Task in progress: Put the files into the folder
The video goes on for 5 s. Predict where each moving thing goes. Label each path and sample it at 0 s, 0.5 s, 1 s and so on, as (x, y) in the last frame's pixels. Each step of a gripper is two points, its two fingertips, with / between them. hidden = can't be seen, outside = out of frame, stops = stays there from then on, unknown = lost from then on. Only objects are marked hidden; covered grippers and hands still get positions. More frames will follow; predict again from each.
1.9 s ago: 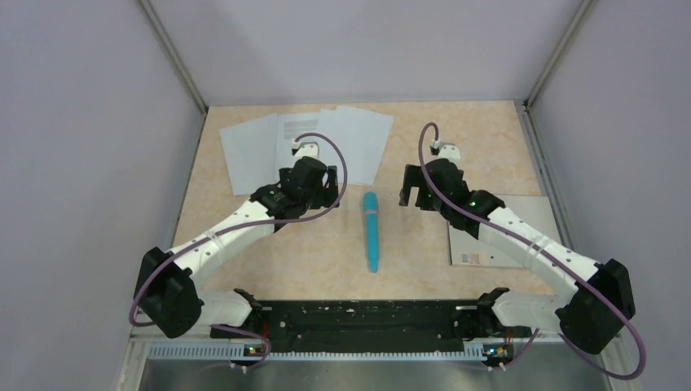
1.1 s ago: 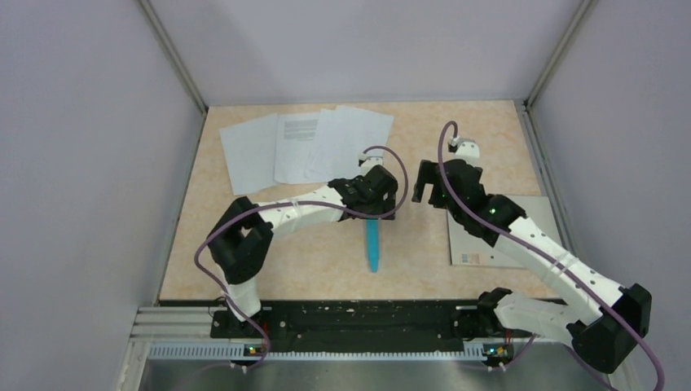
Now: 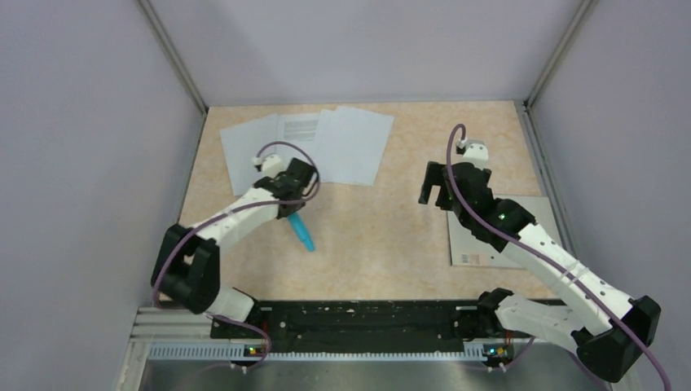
blue pen-shaped tool: (294, 218) (241, 229) (224, 234) (226, 234) (227, 234) (226, 231) (225, 228) stops
robot's left gripper: (282, 209)/(292, 204) (214, 233)/(220, 224) (212, 236)/(217, 227) (214, 240)/(221, 228) (211, 244)/(223, 223) (210, 243)/(222, 221) (211, 231)/(217, 222) (211, 223)/(220, 215) stops
robot's right gripper: (424, 185)/(459, 190) (418, 188)/(453, 191) (411, 190)/(445, 191) (403, 189)/(436, 189) (398, 191)/(431, 191) (398, 192)/(430, 192) (397, 193)/(429, 192) (394, 196)/(426, 194) stops

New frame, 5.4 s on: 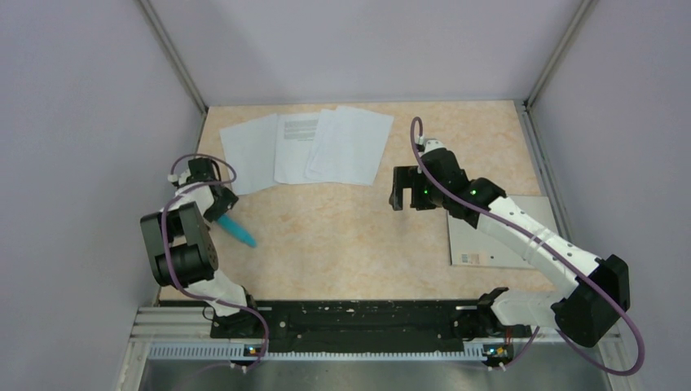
grey folder with black interior: (503, 230) (503, 230) (503, 230) (503, 230) (503, 230) (503, 230) (503, 230) (495, 224) (485, 216) stops
robot's left gripper: (209, 228)/(229, 208) (224, 183)/(251, 166) (336, 190)/(363, 187) (396, 228)/(421, 228) (396, 229)/(421, 230) (397, 230)/(421, 232) (394, 233)/(418, 236) (385, 232)/(410, 234) (371, 227)/(396, 224) stops
robot's right gripper: (391, 199)/(422, 197) (406, 188)/(439, 189) (487, 203)/(513, 228) (547, 218)/(561, 250) (561, 234)/(567, 267) (568, 238)/(572, 271) (560, 242)/(565, 274) (533, 234)/(540, 261) (484, 229)/(499, 252) (547, 206)/(561, 235) (541, 209)/(554, 237)

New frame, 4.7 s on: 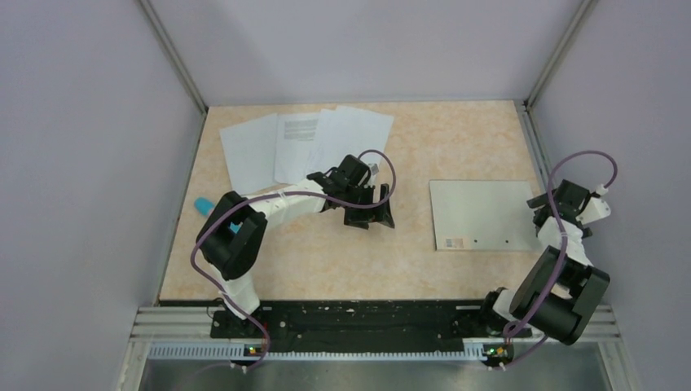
grey folder with black interior: (484, 215) (483, 215) (474, 215) (427, 209) (424, 208) (425, 206) (426, 201) (425, 192) (410, 160) (395, 128) (384, 126)
robot's left gripper: (369, 227)/(393, 226) (368, 225)/(392, 223) (362, 225)/(386, 221) (346, 211)/(369, 203) (360, 187)/(379, 185) (361, 195)/(377, 194) (360, 193)/(371, 192) (363, 193)/(371, 192) (354, 168)/(368, 163) (343, 116)/(349, 114) (337, 119)/(337, 119)
robot's right gripper: (539, 208)/(554, 236) (534, 209)/(547, 236) (517, 217)/(531, 243) (450, 232)/(468, 252) (443, 232)/(457, 252) (437, 233)/(446, 252) (438, 231)/(444, 244) (442, 221)/(444, 225) (447, 186)/(447, 186) (439, 152)/(440, 151) (438, 144)/(438, 144)

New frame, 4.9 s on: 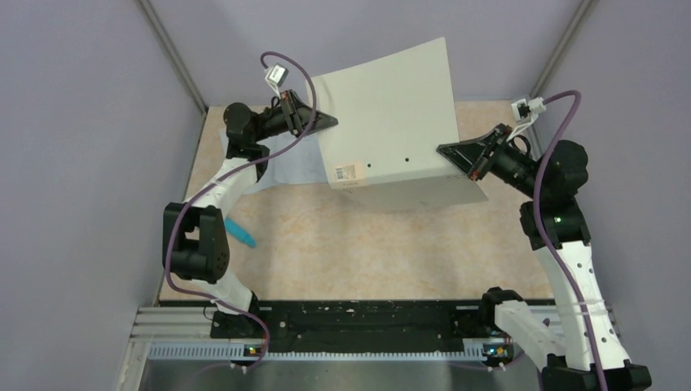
grey folder with black interior: (388, 125) (359, 131) (334, 154) (340, 166) (353, 170) (364, 206) (371, 220) (374, 226) (374, 226) (374, 227) (377, 232)
robot's left gripper: (338, 120)/(338, 120) (329, 122)/(329, 122) (306, 162)/(306, 162) (320, 166)/(320, 166) (376, 164)/(376, 164) (410, 204)/(412, 205) (406, 236)/(424, 254) (362, 191)/(388, 199) (309, 206)/(329, 200) (314, 216)/(333, 208) (313, 222)/(331, 213)
robot's right gripper: (438, 145)/(438, 145) (435, 131)/(452, 133) (436, 129)/(457, 138) (431, 129)/(454, 138) (446, 124)/(471, 133) (461, 119)/(491, 128) (461, 156)/(490, 163) (453, 182)/(478, 187) (380, 224)/(399, 220) (371, 222)/(390, 218) (379, 224)/(386, 222)

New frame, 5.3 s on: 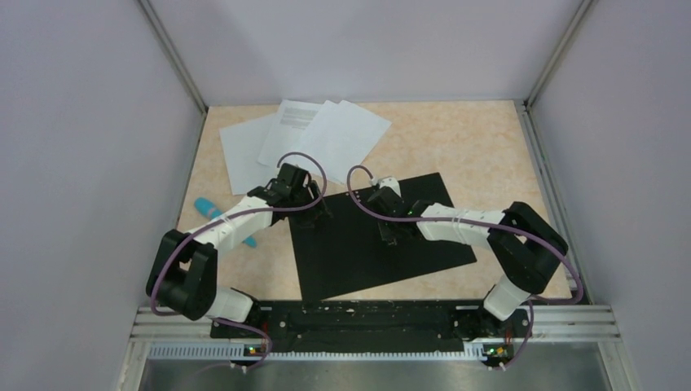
robot's left gripper: (313, 225)/(331, 215) (303, 238)/(315, 231) (301, 237)/(311, 231) (300, 236)/(310, 230) (300, 236)/(309, 229) (298, 234)/(308, 228) (296, 233)/(306, 227) (295, 233)/(305, 227) (314, 219)/(326, 216) (311, 190)/(330, 184) (265, 146)/(286, 133)
robot's right gripper: (384, 231)/(390, 229) (384, 236)/(396, 232) (389, 239)/(392, 238) (389, 245)/(392, 244) (390, 245)/(392, 244) (392, 245)/(393, 244) (393, 244)/(394, 244) (393, 237)/(395, 237) (390, 213)/(405, 211) (387, 207)/(403, 207) (366, 158)/(385, 161)

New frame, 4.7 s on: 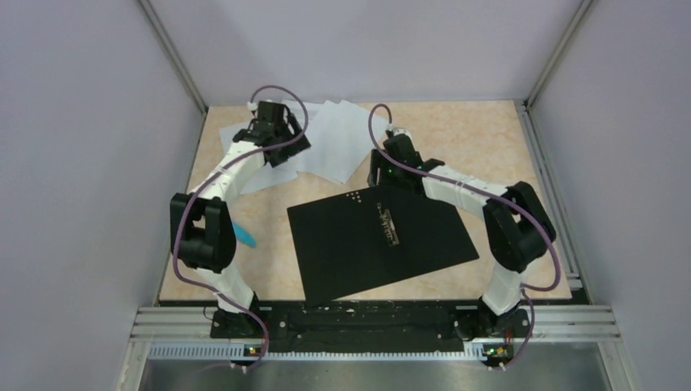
blank white sheet: (255, 153) (255, 153) (255, 153) (257, 153) (262, 154) (270, 161) (270, 166) (270, 171) (269, 172) (270, 171) (282, 169)
white sheet with printed text: (296, 137) (296, 137) (296, 137) (296, 137) (304, 137) (308, 143) (304, 150) (300, 156) (295, 165) (292, 167) (289, 166)
blank white sheet: (327, 140) (327, 140) (327, 140) (326, 140) (323, 139) (316, 143) (310, 150) (304, 157) (297, 163) (295, 164) (291, 166)
blank white sheet: (343, 142) (342, 142) (341, 141) (338, 140) (332, 141) (326, 145) (319, 151) (311, 157) (304, 161) (302, 161) (295, 164)
robot's left gripper: (287, 159)/(308, 147) (262, 143)/(283, 133) (249, 141)/(269, 130) (268, 138)/(285, 127) (281, 142)/(295, 131) (290, 151)/(303, 140) (294, 163)/(302, 156) (283, 167)/(288, 163) (239, 186)/(259, 172) (239, 182)/(257, 165) (257, 174)/(269, 158)
robot's right gripper: (370, 179)/(389, 180) (363, 154)/(382, 158) (358, 144)/(377, 148) (353, 136)/(373, 140) (344, 135)/(363, 138) (339, 138)/(357, 140) (330, 144)/(348, 145) (320, 151)/(338, 151) (312, 155)/(329, 155) (309, 156)/(326, 156) (303, 159)/(318, 161)

